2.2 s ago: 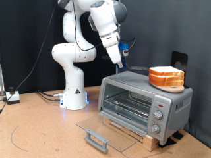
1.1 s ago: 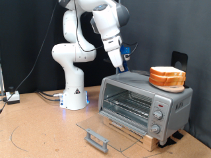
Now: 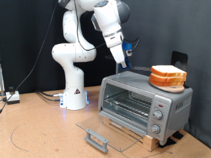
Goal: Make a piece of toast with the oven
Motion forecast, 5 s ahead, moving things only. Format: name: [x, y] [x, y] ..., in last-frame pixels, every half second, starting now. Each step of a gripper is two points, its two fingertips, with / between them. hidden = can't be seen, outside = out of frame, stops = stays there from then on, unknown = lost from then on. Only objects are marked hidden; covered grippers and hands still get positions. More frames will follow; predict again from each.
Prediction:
slice of bread: [168, 71] [169, 72] [170, 73] [170, 73] [171, 74] [171, 73] [171, 70] [171, 67] [164, 65] [154, 63] [137, 65]
fork with blue grip block: [127, 65] [130, 67] [133, 68] [136, 69] [138, 70] [141, 70] [143, 69] [146, 67] [139, 66] [129, 64] [112, 65]
gripper: [125, 66]/[125, 63] [126, 69]/[127, 66] [130, 70]/[130, 68] [133, 71]/[133, 68] [136, 72]/[136, 69] [140, 72]/[140, 70] [145, 73]/[144, 71] [145, 71]/[145, 68] [138, 64]/[137, 62] [127, 66]/[126, 64] [109, 68]/[110, 65]

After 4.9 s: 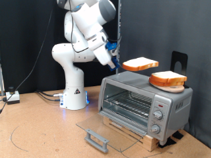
slice of bread: [140, 64] [121, 67] [118, 69] [108, 85] [104, 99] [116, 102] [132, 101] [142, 98] [144, 94] [143, 94] [140, 98]
fork with blue grip block: [115, 65] [97, 67] [92, 69] [82, 83] [79, 96] [91, 100] [108, 99] [122, 96] [124, 91] [121, 89] [115, 91]
gripper: [113, 67]/[114, 64] [95, 69]/[97, 66] [91, 71]/[92, 69] [80, 84]/[81, 81] [74, 100]/[75, 96] [90, 102]/[90, 99] [107, 101]/[106, 97] [121, 98]/[118, 95] [125, 92]/[121, 91] [122, 90]/[118, 88] [116, 92]/[112, 91]

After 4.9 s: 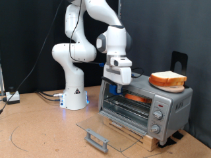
slice of bread: [140, 97] [139, 102] [139, 105] stops
fork with blue grip block: [117, 90] [107, 96] [94, 102] [94, 100] [98, 86] [102, 77] [112, 69] [120, 67] [122, 70] [125, 73] [126, 74]
gripper: [118, 92]/[114, 90] [107, 97]/[105, 95] [93, 104]/[93, 101] [91, 103]/[91, 99] [95, 88]/[95, 86] [96, 79]/[95, 77] [115, 69]/[110, 69] [128, 65]/[122, 64] [132, 70]/[126, 68] [129, 74]/[122, 72] [134, 68]/[122, 67]

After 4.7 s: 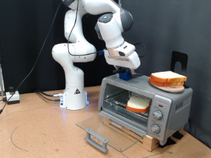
gripper: [131, 73]/[121, 71] [135, 61]/[123, 62] [129, 60]/[117, 62] [114, 59]/[103, 61] [96, 64]/[88, 64] [88, 68]/[82, 67] [74, 78]/[80, 73] [76, 79]/[83, 68] [71, 84]/[79, 69] [70, 89]/[78, 72] [60, 105]/[70, 89]

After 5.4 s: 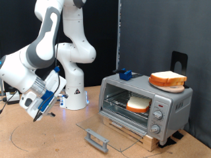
glass oven door with grey handle: [109, 132] [109, 132] [109, 132] [109, 132] [110, 125] [114, 118] [119, 112] [124, 106] [126, 104] stops
gripper: [55, 114]/[66, 98] [57, 122]/[67, 106] [69, 129]/[78, 113] [82, 130]/[90, 114] [86, 115]/[91, 99] [88, 108]/[92, 91] [92, 98]/[93, 81] [99, 90]/[100, 74] [103, 84]/[104, 68] [91, 91]/[96, 75] [87, 90]/[91, 74]

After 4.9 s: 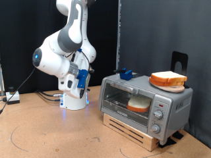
gripper: [89, 89]/[93, 73] [81, 95]/[85, 77] [78, 98]/[82, 81] [81, 99]/[85, 81] [80, 103]/[84, 84] [78, 111]/[84, 92] [84, 112]/[88, 92] [93, 120]/[98, 98] [98, 118]/[101, 97] [112, 129]/[115, 107] [120, 137]/[123, 115]

